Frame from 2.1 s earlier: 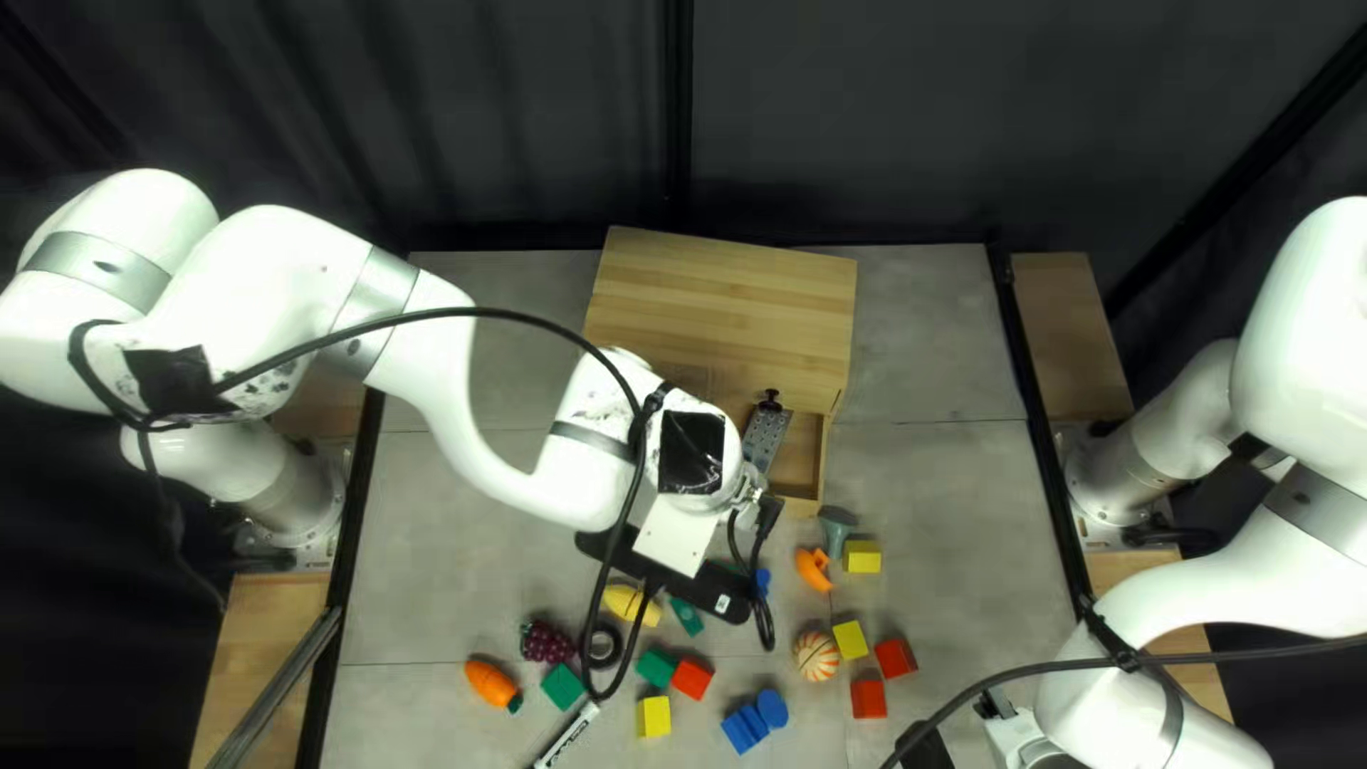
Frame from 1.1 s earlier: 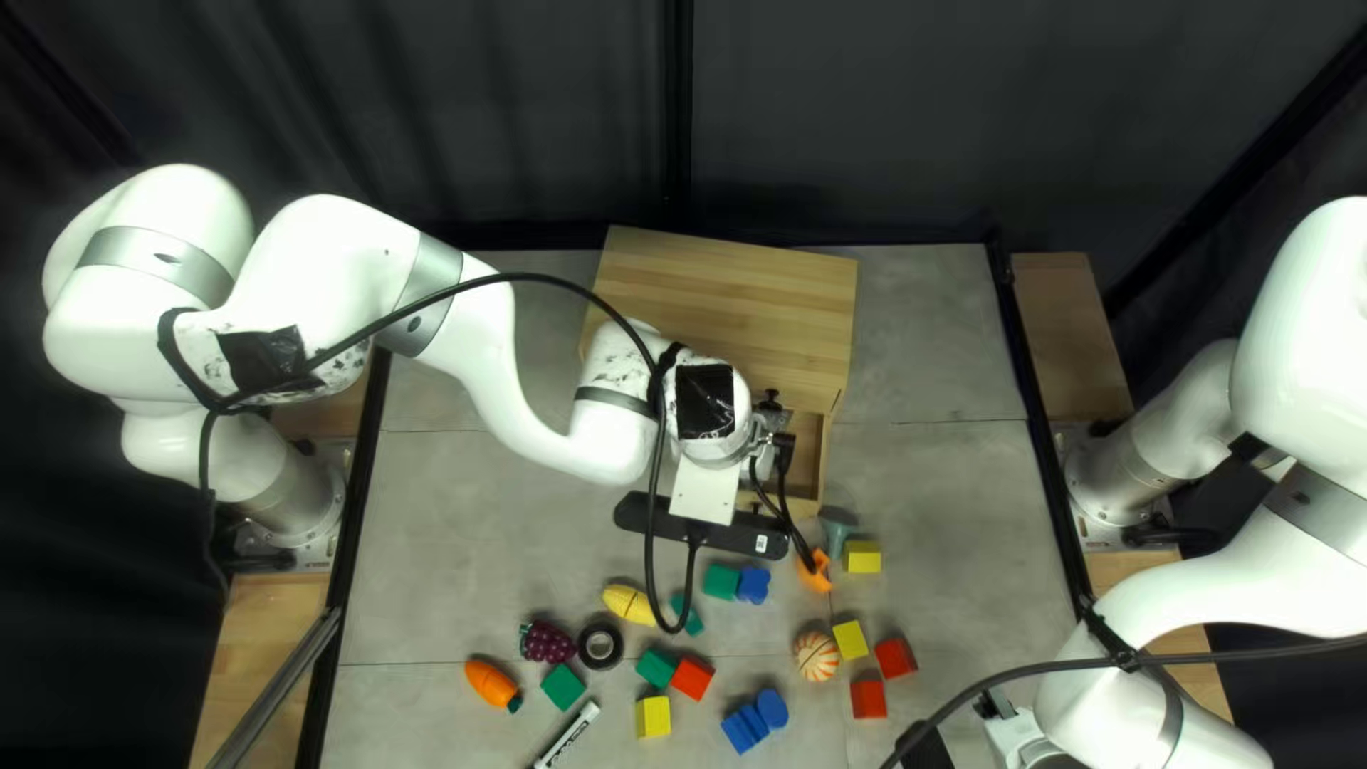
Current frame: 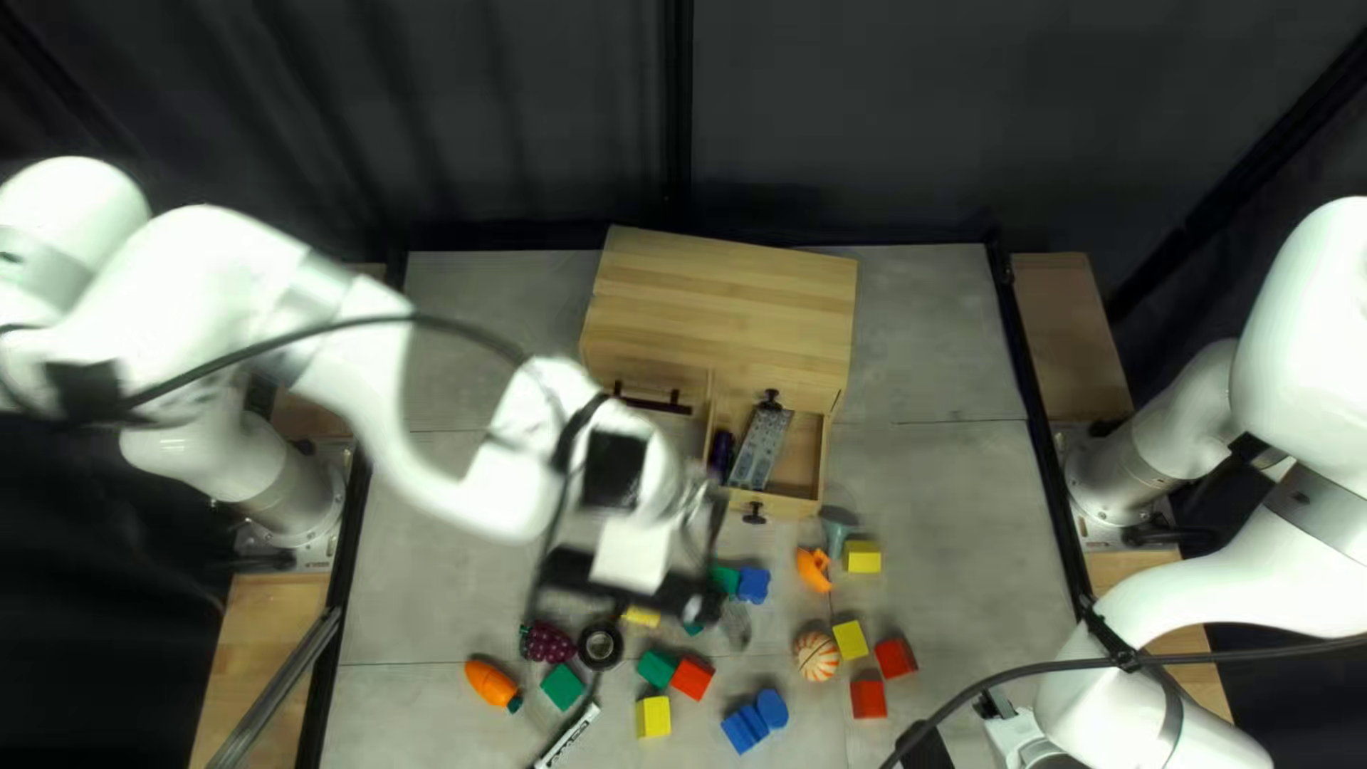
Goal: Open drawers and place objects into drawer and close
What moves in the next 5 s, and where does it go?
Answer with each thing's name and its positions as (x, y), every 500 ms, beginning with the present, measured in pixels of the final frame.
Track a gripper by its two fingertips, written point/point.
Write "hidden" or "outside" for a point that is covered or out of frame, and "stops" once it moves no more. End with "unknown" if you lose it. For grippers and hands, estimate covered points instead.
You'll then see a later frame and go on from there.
left gripper: (622, 521)/(688, 543) (536, 678)/(600, 704) (523, 707)/(585, 733) (511, 736)/(571, 761) (526, 731)/(584, 763) (540, 729)/(584, 760) (551, 739)/(570, 754) (560, 742)/(582, 757) (576, 728)/(600, 745) (591, 716)/(618, 734) (566, 716)/(620, 757)

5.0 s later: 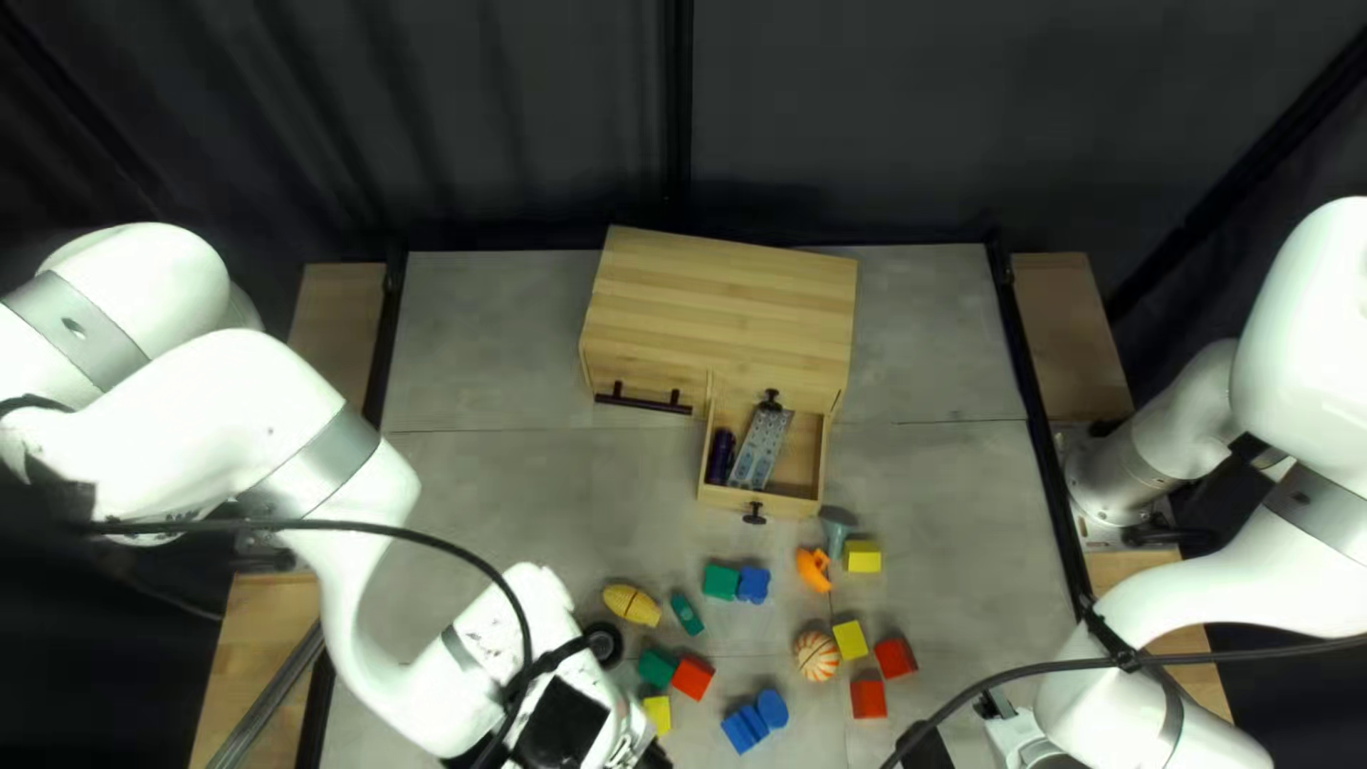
black and white marker: hidden (592, 737) (592, 737) (592, 737) (592, 737) (592, 737) (592, 737) (589, 735) (604, 701) (630, 660) hidden
left gripper: (568, 716)/(622, 756) (541, 724)/(597, 764) (534, 726)/(589, 766) (538, 728)/(592, 767) (547, 730)/(600, 767) (559, 739)/(593, 763) (567, 745)/(586, 760) (567, 743)/(587, 757) (585, 712)/(606, 725) (633, 628)/(654, 640) (674, 548)/(696, 558)

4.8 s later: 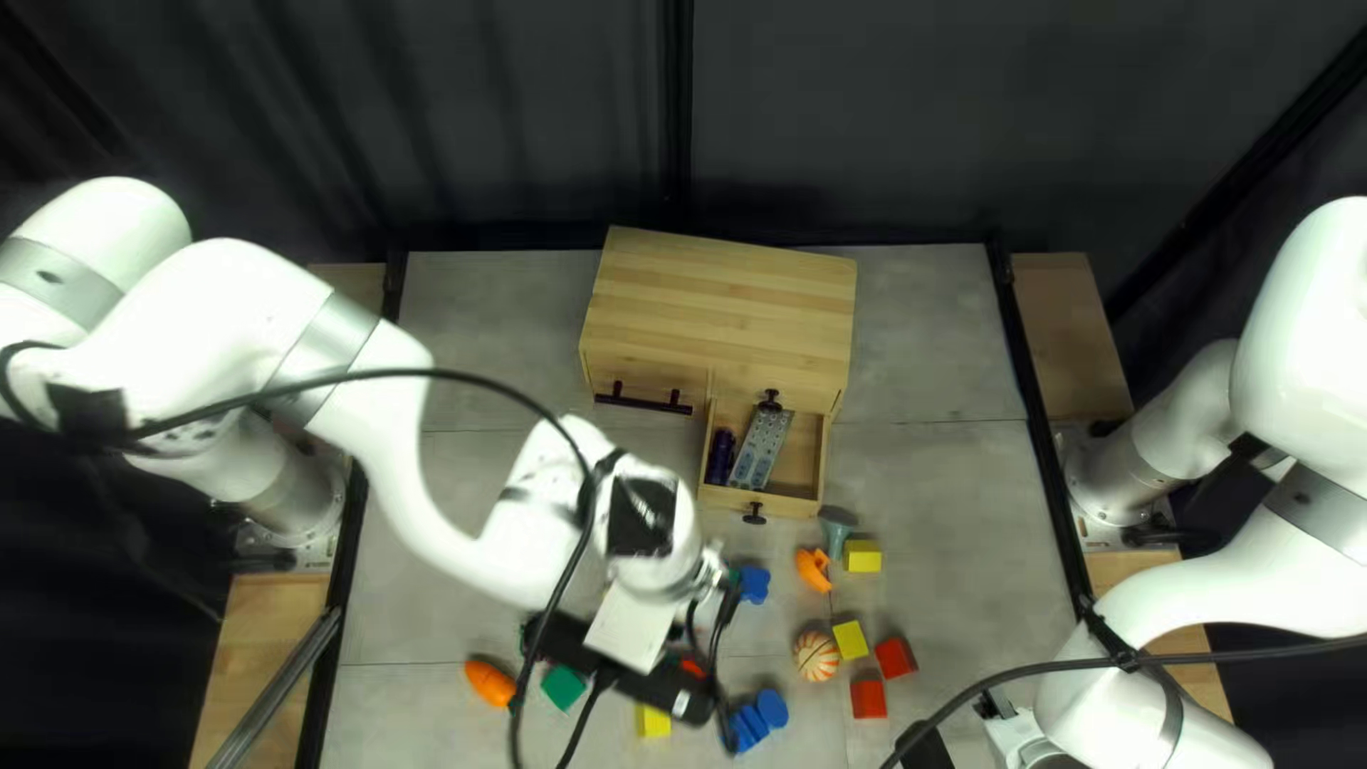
left gripper: (662, 570)/(683, 581) (691, 515)/(714, 524) (713, 472)/(737, 478) (720, 450)/(742, 457) (728, 440)/(750, 446) (728, 438)/(750, 444) (727, 438)/(748, 444) (725, 439)/(749, 445) (723, 440)/(752, 447) stops

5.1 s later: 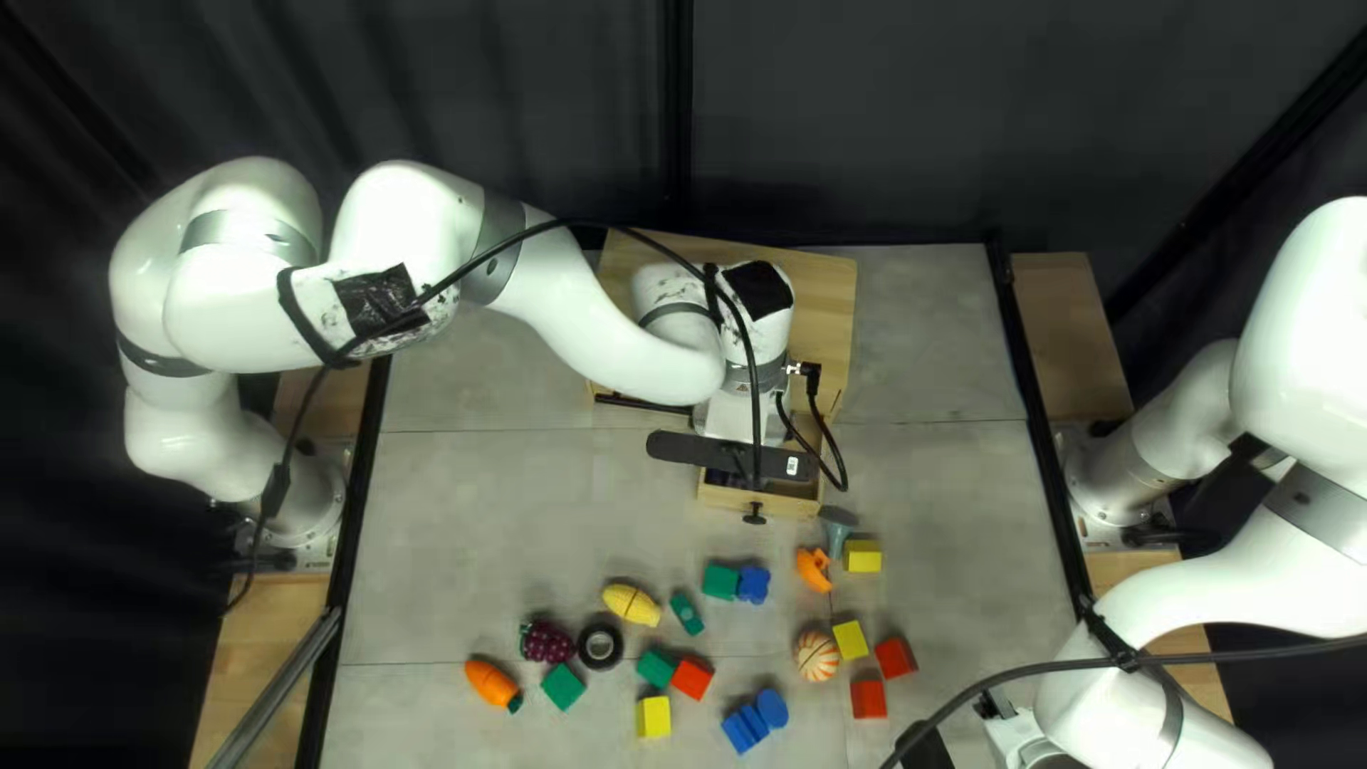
left gripper: (720, 442)/(763, 451) (718, 451)/(768, 461) (680, 513)/(737, 531) (600, 653)/(659, 685) (566, 718)/(624, 754) (548, 726)/(606, 763) (535, 728)/(593, 765) outside outside outside outside

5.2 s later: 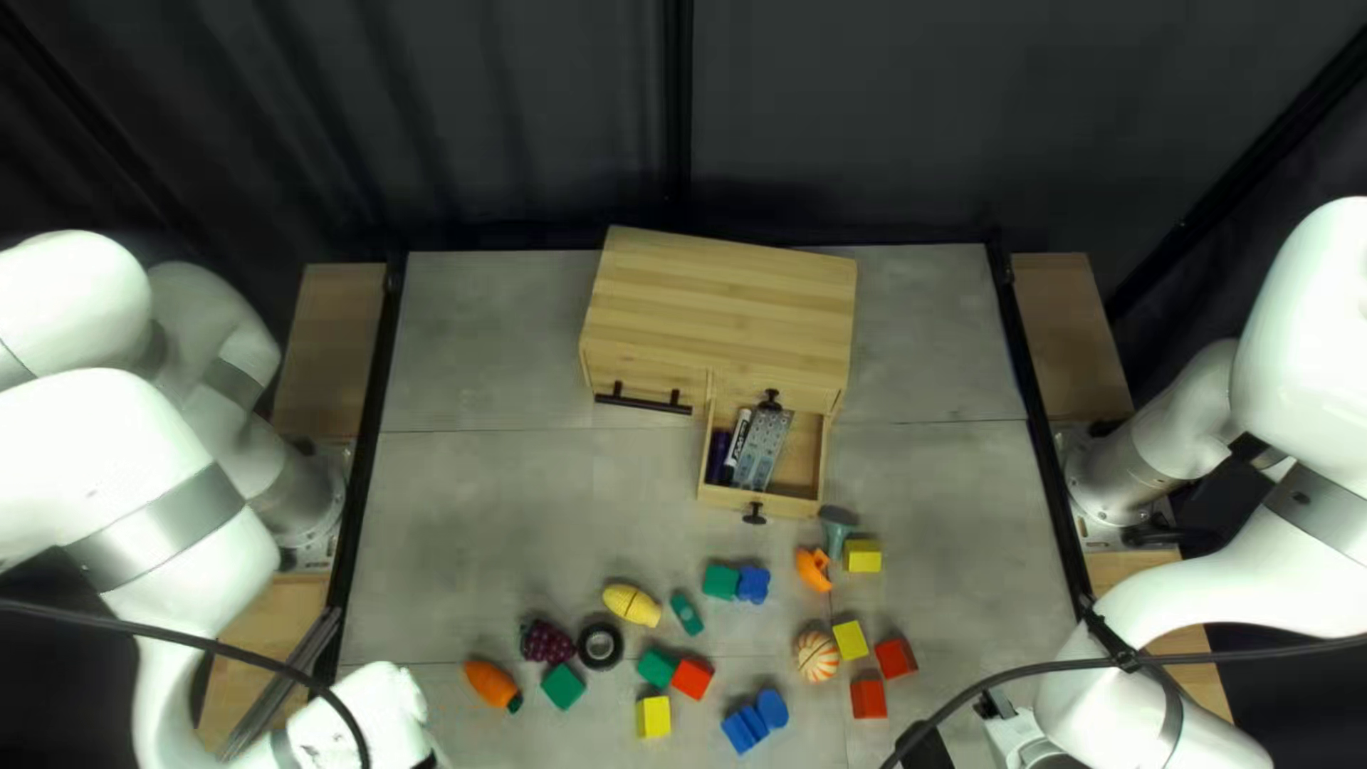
right gripper: outside outside (991, 696)/(1038, 750) (911, 631)/(961, 679) (847, 581)/(902, 623) (835, 580)/(894, 616) (802, 579)/(865, 605) (761, 574)/(828, 590) (722, 564)/(790, 577) (715, 557)/(781, 570) (728, 544)/(795, 558)

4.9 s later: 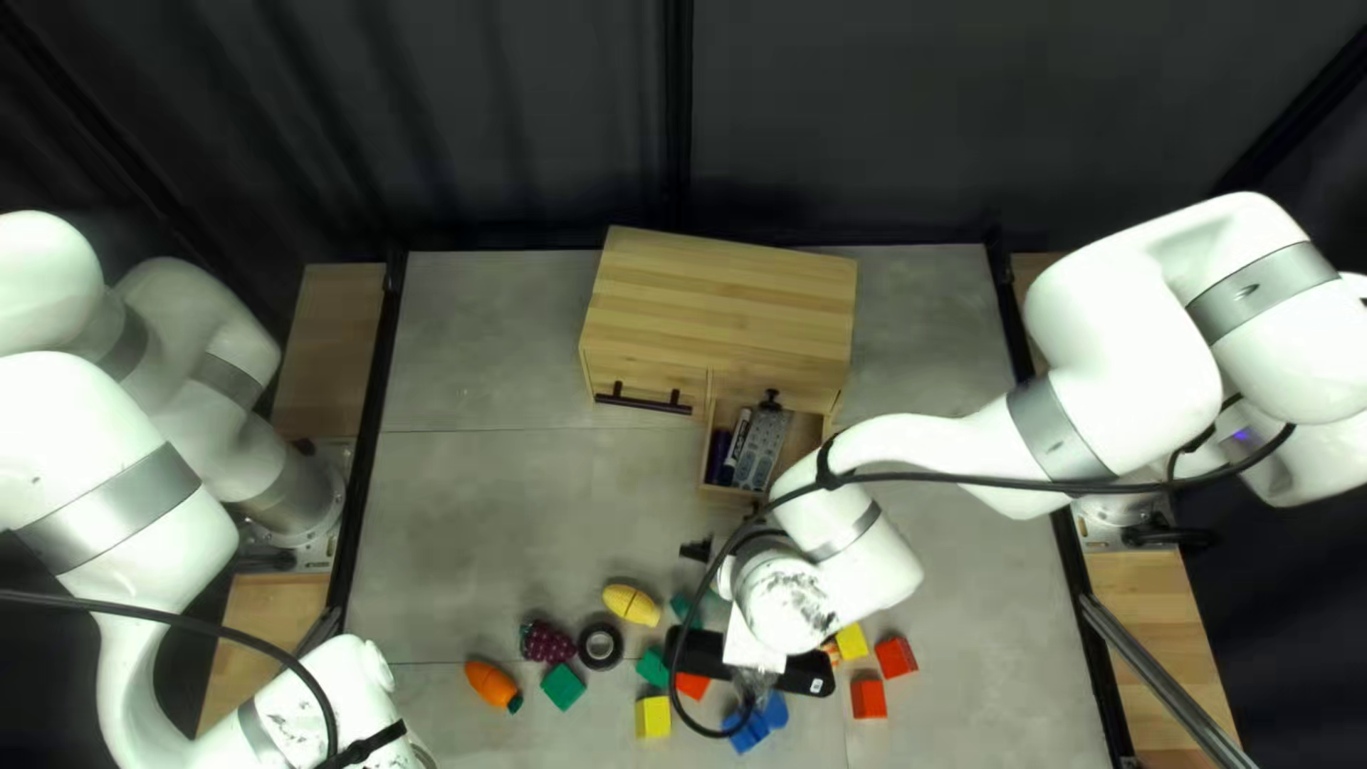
right gripper: (728, 545)/(795, 560) (728, 538)/(795, 552) (726, 535)/(791, 549) (723, 531)/(785, 548) (723, 525)/(785, 542) (724, 516)/(786, 533) (725, 508)/(787, 525) (729, 501)/(791, 518) (732, 495)/(794, 512) (731, 489)/(793, 506) (729, 483)/(790, 500)

